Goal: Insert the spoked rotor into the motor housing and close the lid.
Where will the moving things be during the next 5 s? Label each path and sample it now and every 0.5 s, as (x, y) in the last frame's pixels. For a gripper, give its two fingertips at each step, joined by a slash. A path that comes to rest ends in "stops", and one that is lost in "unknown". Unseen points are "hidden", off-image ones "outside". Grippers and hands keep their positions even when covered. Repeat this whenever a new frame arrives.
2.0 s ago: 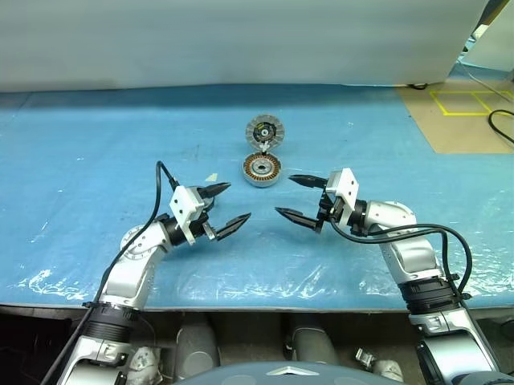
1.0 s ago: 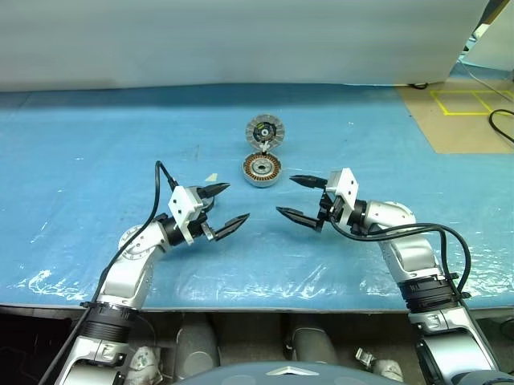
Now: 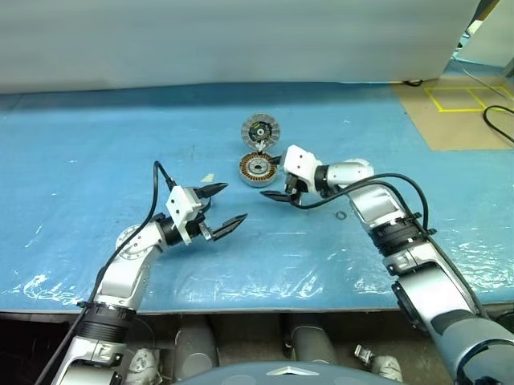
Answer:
motor housing with copper coils: (258, 169) (258, 169) (259, 168) (259, 175) (259, 194) (260, 205) stops
round grey motor lid: (260, 132) (260, 132) (265, 131) (269, 138) (265, 153) (263, 164) stops
left gripper: (228, 184)/(247, 214) (222, 187)/(243, 216) (222, 188)/(242, 217) (221, 187)/(241, 216) (221, 188)/(241, 217) (221, 189)/(241, 219) (226, 192)/(244, 222) (235, 194)/(252, 227) stops
right gripper: (268, 161)/(259, 192) (255, 167)/(255, 198) (259, 175)/(260, 184) (259, 184)/(259, 190) (263, 203)/(261, 210) (265, 209)/(263, 219) (274, 189)/(274, 210) (326, 194)/(317, 209) (336, 200)/(326, 213) (347, 205)/(336, 218) (349, 208)/(340, 219)

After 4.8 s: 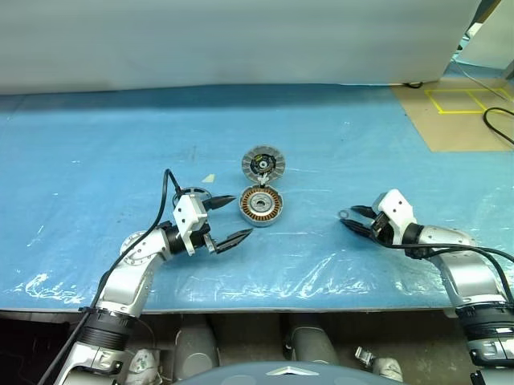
small metal washer: (343, 215) (343, 215) (335, 213) (298, 203) (265, 197) (262, 199) (258, 202) stops
right gripper: (350, 208)/(340, 220) (347, 209)/(339, 218) (338, 207)/(332, 216) (300, 197)/(296, 207) (266, 191)/(264, 201) (263, 194)/(260, 203) (260, 196)/(256, 205) (260, 196)/(257, 205) (261, 194)/(257, 207) (262, 191)/(257, 207) (258, 194)/(256, 203)

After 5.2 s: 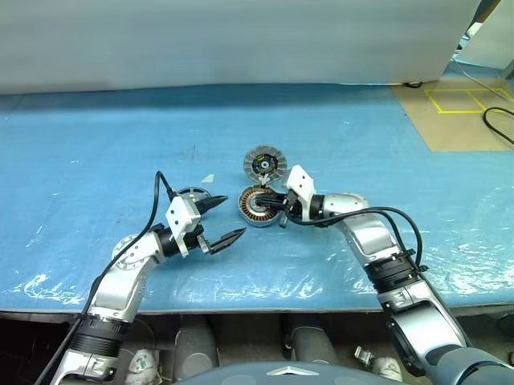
left gripper: (228, 197)/(247, 228) (229, 196)/(247, 228) (229, 196)/(247, 227) (222, 184)/(240, 212) (204, 179)/(215, 206) (199, 178)/(206, 193) (192, 184)/(196, 193) (191, 182)/(196, 192) (192, 180)/(196, 192) (189, 184)/(195, 197) (198, 190)/(202, 197)
right gripper: (256, 197)/(255, 202) (256, 196)/(256, 201) (256, 198)/(256, 202) (266, 199)/(266, 203) (270, 205)/(270, 207) (271, 207)/(271, 209) (270, 208)/(270, 210) (267, 209)/(267, 213) (264, 212)/(264, 215) stops

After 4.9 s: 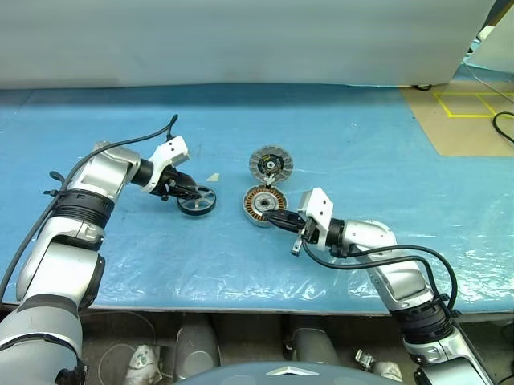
spoked rotor: (197, 201) (198, 201) (197, 204) (195, 205) (208, 201) (224, 196) (241, 191) (251, 192) (261, 196) stops
left gripper: (198, 189)/(202, 197) (199, 191)/(203, 199) (198, 192)/(201, 205) (196, 191)/(199, 209) (208, 189)/(211, 206) (224, 187)/(226, 200) (239, 185)/(242, 194) (249, 186)/(251, 195) (259, 189)/(259, 198) stops
right gripper: (262, 213)/(262, 216) (262, 213)/(262, 216) (262, 213)/(262, 216) (261, 212)/(261, 215) (272, 211)/(272, 214) (285, 211)/(285, 214) (299, 210)/(299, 213) (301, 213)/(301, 216) (304, 216)/(304, 219) stops

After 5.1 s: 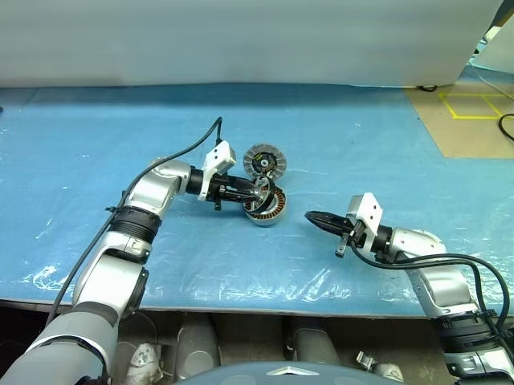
motor housing with copper coils: (264, 205) (270, 206) stops
round grey motor lid: (264, 162) (272, 166) (273, 164) (272, 165) (273, 166) (274, 165) (278, 165) (280, 174) (280, 195) (279, 204) (277, 203)
spoked rotor: (259, 195) (270, 203) (270, 203) (269, 203) (270, 204) (272, 204) (274, 204) (275, 205) (275, 205) hidden hidden
left gripper: (257, 188)/(258, 197) (252, 181)/(257, 201) (256, 187)/(257, 195) (275, 194)/(276, 198) (279, 197)/(280, 201) (277, 180)/(277, 183) (270, 152)/(270, 155) (276, 153)/(276, 156) (280, 180)/(280, 184) (274, 198)/(274, 201) (254, 202)/(254, 205)
right gripper: (305, 213)/(305, 217) (305, 212)/(305, 215) (304, 211)/(304, 213) (304, 209)/(304, 212) (304, 210)/(304, 213) (303, 212)/(303, 214) (302, 214)/(302, 217) (303, 211)/(303, 214) (309, 201)/(309, 204) (307, 192)/(304, 199) (291, 181)/(281, 200)

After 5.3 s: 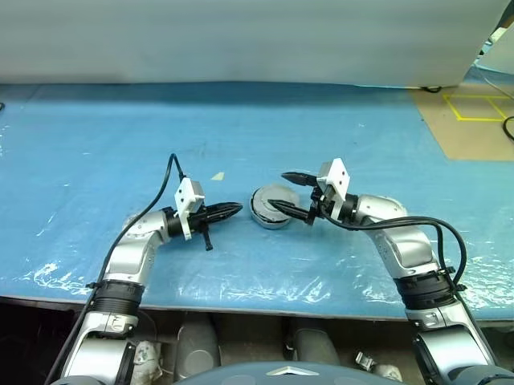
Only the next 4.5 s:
left gripper: (243, 205)/(243, 207) (238, 209)/(238, 212) (238, 210)/(238, 213) (237, 209)/(237, 212) (243, 207)/(243, 209) (249, 203)/(249, 206) (256, 200)/(256, 203) stops
right gripper: (281, 175)/(267, 201) (275, 182)/(262, 206) (269, 185)/(258, 208) (267, 185)/(257, 208) (270, 183)/(258, 208) (273, 178)/(259, 203) (277, 173)/(260, 199) (280, 188)/(272, 202) (275, 201)/(278, 205) (275, 199)/(279, 203)

